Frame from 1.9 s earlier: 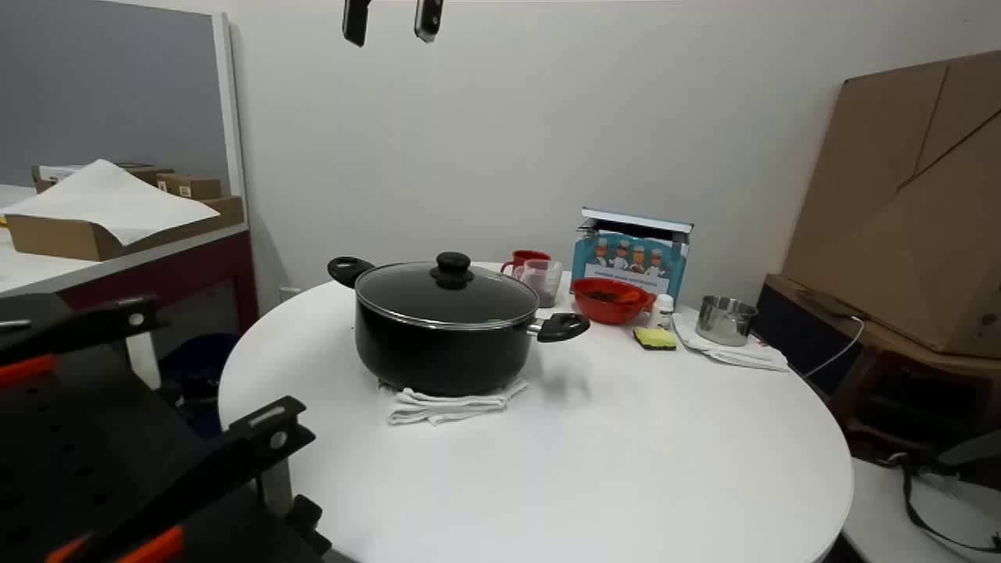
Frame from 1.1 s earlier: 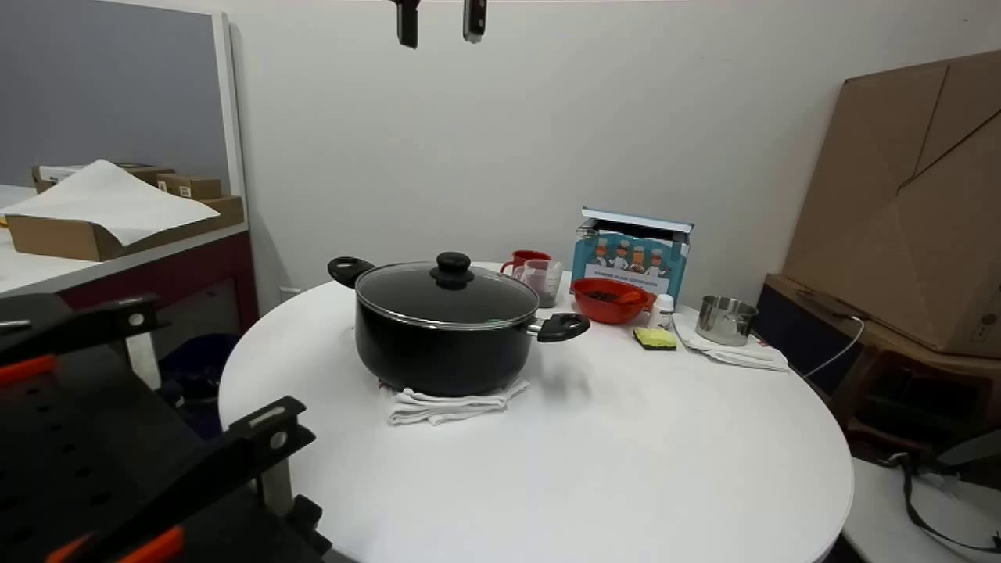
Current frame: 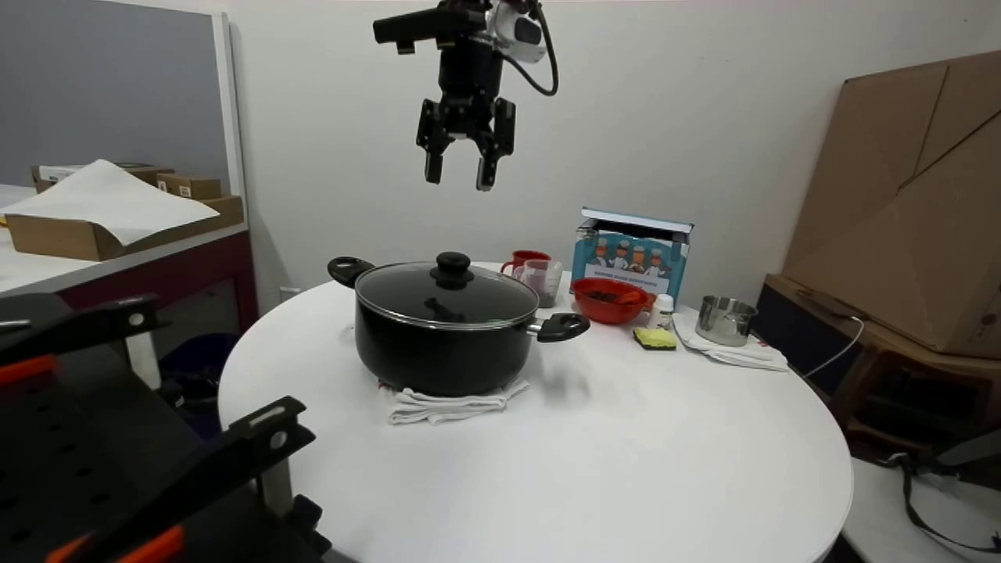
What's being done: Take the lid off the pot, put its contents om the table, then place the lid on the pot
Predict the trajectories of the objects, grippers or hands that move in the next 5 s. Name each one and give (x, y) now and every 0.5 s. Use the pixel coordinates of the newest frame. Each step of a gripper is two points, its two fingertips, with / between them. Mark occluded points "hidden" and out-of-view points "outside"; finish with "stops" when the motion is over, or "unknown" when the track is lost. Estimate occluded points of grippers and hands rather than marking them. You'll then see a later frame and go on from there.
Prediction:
glass lid with black knob: (447, 292) (447, 292) (447, 292) (447, 292) (451, 294) (456, 280) (531, 222) (648, 211) (721, 292) (721, 377) (718, 406)
gripper: (484, 191)/(437, 185) (482, 228)/(433, 225) (493, 249)/(444, 246) (488, 258)/(441, 254) (478, 268)/(450, 265) (476, 263)/(452, 260) (540, 187)/(516, 184) (686, 156)/(653, 156) (759, 256)/(719, 249) (739, 350)/(704, 339) (743, 373)/(709, 363)

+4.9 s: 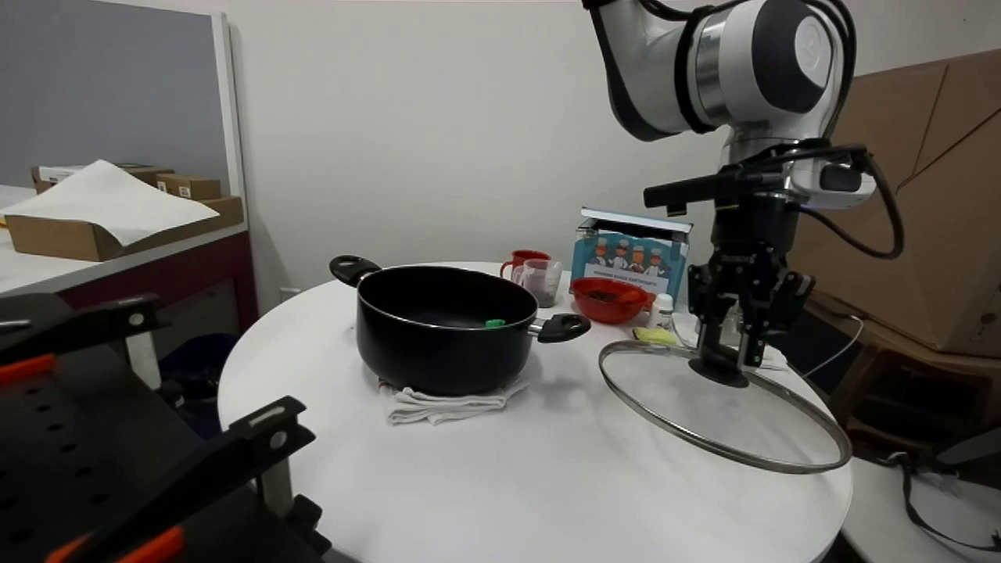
glass lid with black knob: (724, 405) (701, 408) (678, 411) (666, 413) stops
gripper: (746, 371)/(711, 360) (703, 390)/(674, 380) (687, 386)/(656, 375) (702, 364)/(650, 348) (714, 247)/(661, 241) (604, 206)/(552, 199) (456, 233)/(402, 223) (416, 278)/(359, 268) (442, 270)/(392, 257) (455, 297)/(412, 283) (457, 315)/(418, 300)

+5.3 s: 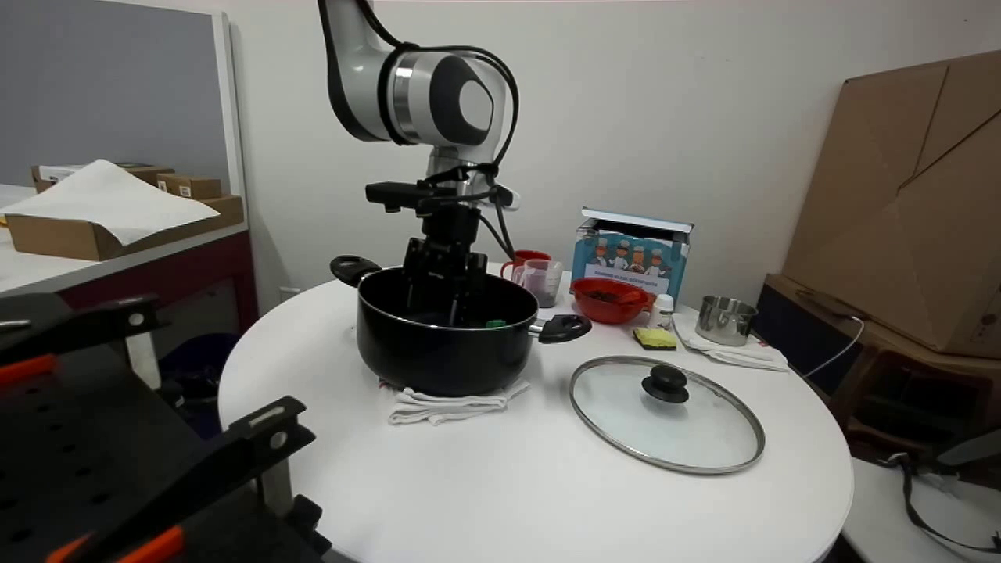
red toy tomato: hidden hidden hidden hidden (465, 267) (543, 229) (576, 254) (567, 309) (545, 363) (524, 416) (530, 456)
gripper: (456, 326)/(416, 311) (449, 336)/(410, 320) (436, 349)/(406, 337) (437, 345)/(412, 335) (478, 271)/(451, 263) (562, 211)/(533, 205) (603, 257)/(567, 251) (584, 331)/(542, 323) (592, 376)/(543, 371) (546, 421)/(499, 414) (551, 465)/(505, 450)

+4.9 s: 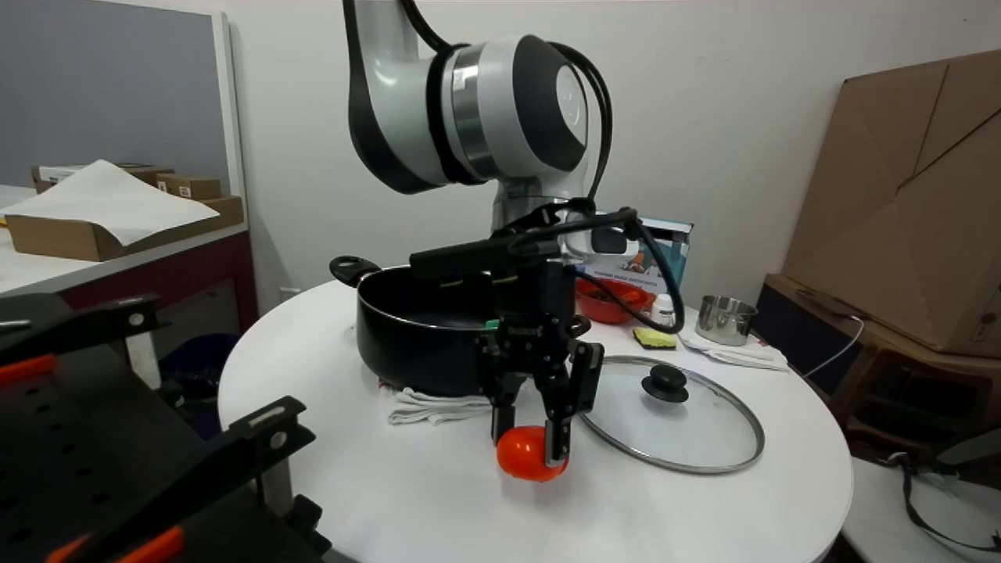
red toy tomato: (532, 454) (516, 473) (515, 494) stops
gripper: (553, 461)/(507, 446) (534, 483)/(491, 463) (560, 476)/(494, 447) (570, 413)/(506, 391) (562, 287)/(502, 279) (501, 221)/(456, 214) (511, 248)/(474, 239) (511, 290)/(476, 278) (540, 322)/(504, 309) (536, 321)/(500, 309) (491, 284)/(457, 273)

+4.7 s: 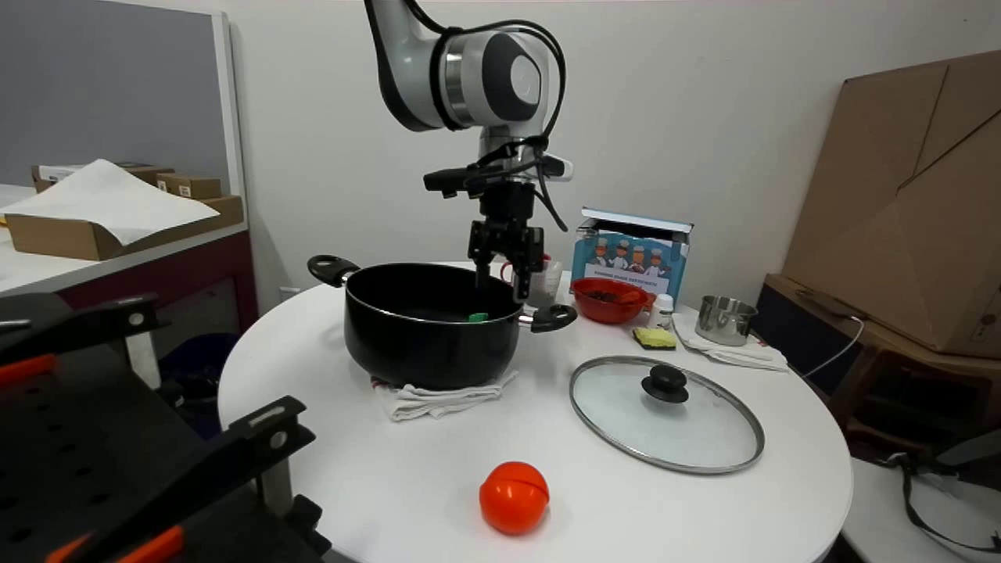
green toy broccoli: (477, 333) (477, 333) (477, 333) (477, 333) (477, 333) (476, 332) (477, 317) (478, 273) (486, 228) (527, 252) (569, 275)
gripper: (519, 301)/(484, 290) (477, 285)/(443, 273) (486, 309)/(451, 298) (484, 320)/(449, 309) (499, 319)/(466, 308) (489, 333)/(471, 327) (486, 320)/(476, 317) (483, 273)/(472, 271) (496, 209)/(484, 207) (567, 200)/(553, 199) (599, 256)/(585, 253)

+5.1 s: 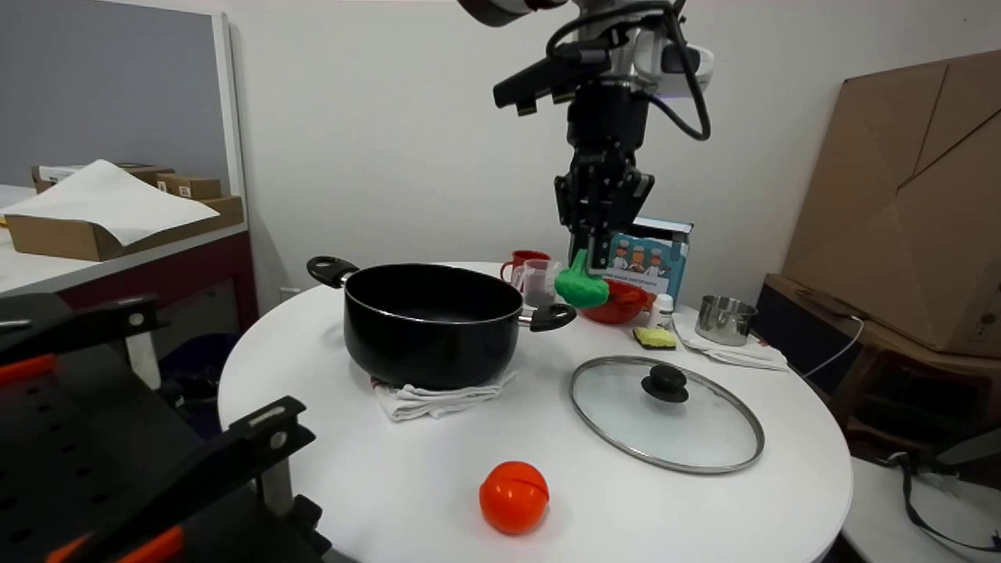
green toy broccoli: (580, 281) (582, 342) (569, 366) (555, 388) (544, 409) (540, 421) stops
gripper: (596, 275)/(581, 271) (595, 337)/(581, 332) (592, 364)/(578, 359) (575, 380)/(559, 374) (554, 402)/(536, 396) (566, 412)/(532, 401) (589, 407)/(528, 387) (674, 330)/(610, 315) (724, 258)/(664, 253) (714, 291)/(660, 283) (715, 340)/(661, 326)

